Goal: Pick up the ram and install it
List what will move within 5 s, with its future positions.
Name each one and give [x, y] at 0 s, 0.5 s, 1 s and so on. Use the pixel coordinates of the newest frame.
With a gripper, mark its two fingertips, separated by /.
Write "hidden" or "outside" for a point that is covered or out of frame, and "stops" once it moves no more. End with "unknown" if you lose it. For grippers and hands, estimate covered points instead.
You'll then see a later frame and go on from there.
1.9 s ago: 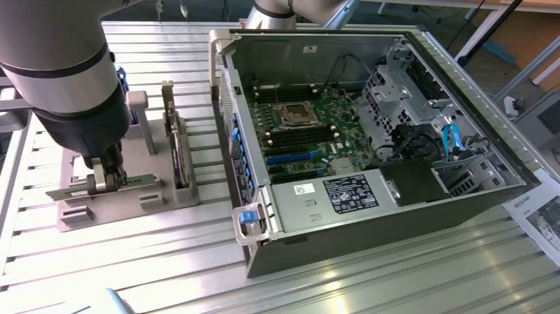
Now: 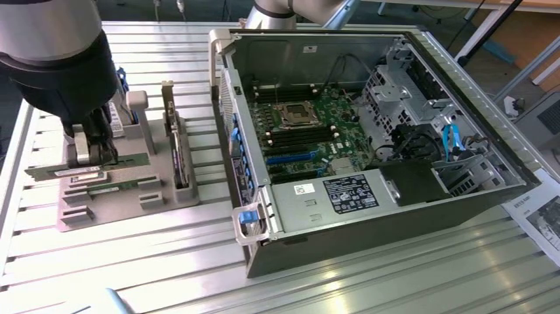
green RAM stick: [87, 167] [83, 160] [78, 153] [72, 146] [68, 139] [64, 132] [67, 130] [79, 129] [114, 126] [144, 123] [169, 121]
black robot gripper: [99, 167]/[98, 161] [95, 159]/[94, 154] [91, 152]/[91, 147] [88, 144]/[88, 139] [85, 136]/[85, 131] [84, 128]/[83, 123] [89, 126]/[88, 121] [101, 125]/[100, 120] [136, 122]/[136, 117] [166, 119]/[166, 114] [191, 117]/[190, 112]

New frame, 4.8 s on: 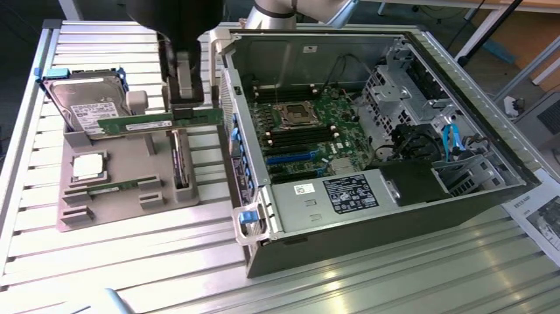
green RAM stick: [161, 121] [181, 120] [206, 117] [234, 115] [259, 113] [276, 111] [294, 110] [312, 109] [324, 108] [336, 107] [348, 106]
black robot gripper: [183, 118]/[182, 113] [204, 116]/[203, 111] [228, 114]/[227, 109] [255, 112]/[254, 107] [279, 110]/[278, 105] [295, 109]/[294, 104] [313, 107]/[311, 102] [331, 106]/[329, 101] [342, 106]/[341, 100] [354, 105]/[352, 100] [366, 104]/[364, 99]

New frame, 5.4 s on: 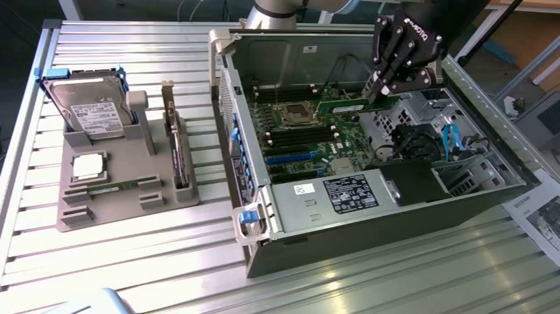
green RAM stick: [358, 106] [357, 104] [352, 96] [348, 89] [344, 83] [342, 80] [340, 76] [338, 78] [336, 82] [333, 88] [333, 90]
black robot gripper: [375, 104]/[374, 99] [374, 102]/[372, 97] [369, 93]/[367, 88] [365, 86]/[363, 81] [361, 80]/[360, 76] [359, 77]/[357, 73] [356, 74]/[354, 69] [354, 75]/[352, 71] [352, 80]/[350, 75] [349, 85]/[348, 81] [348, 87]/[347, 83]

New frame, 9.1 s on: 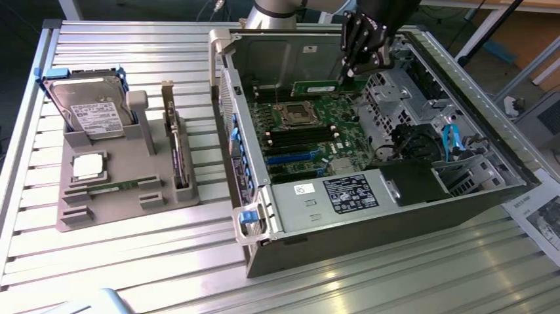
green RAM stick: [328, 87] [327, 91] [326, 94] [324, 97] [323, 101] [321, 106] [319, 110] [317, 114] [316, 118] [314, 118] [311, 119]
black robot gripper: [344, 85]/[342, 80] [342, 88]/[341, 84] [341, 92]/[339, 87] [339, 95]/[338, 91] [337, 99]/[336, 95] [335, 104]/[334, 99] [333, 108]/[331, 104] [331, 113]/[329, 108] [330, 116]/[328, 112] stops

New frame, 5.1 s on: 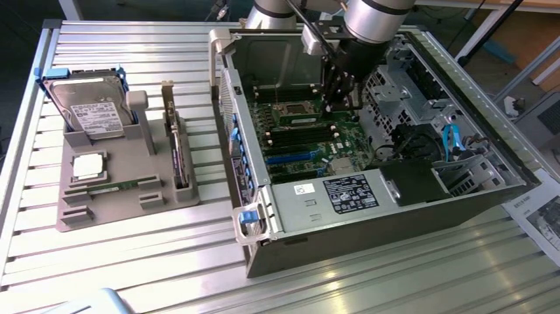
green RAM stick: [311, 119] [310, 119] [310, 120] [309, 121] [309, 121] [308, 123] [308, 124] [307, 125] [306, 128] stops
black robot gripper: [326, 117]/[325, 113] [325, 118]/[324, 113] [324, 118]/[323, 114] [323, 119]/[323, 115] [323, 120]/[322, 115] [322, 121]/[321, 117] [322, 122]/[321, 118] [321, 123]/[320, 119] [320, 126]/[319, 121] stops

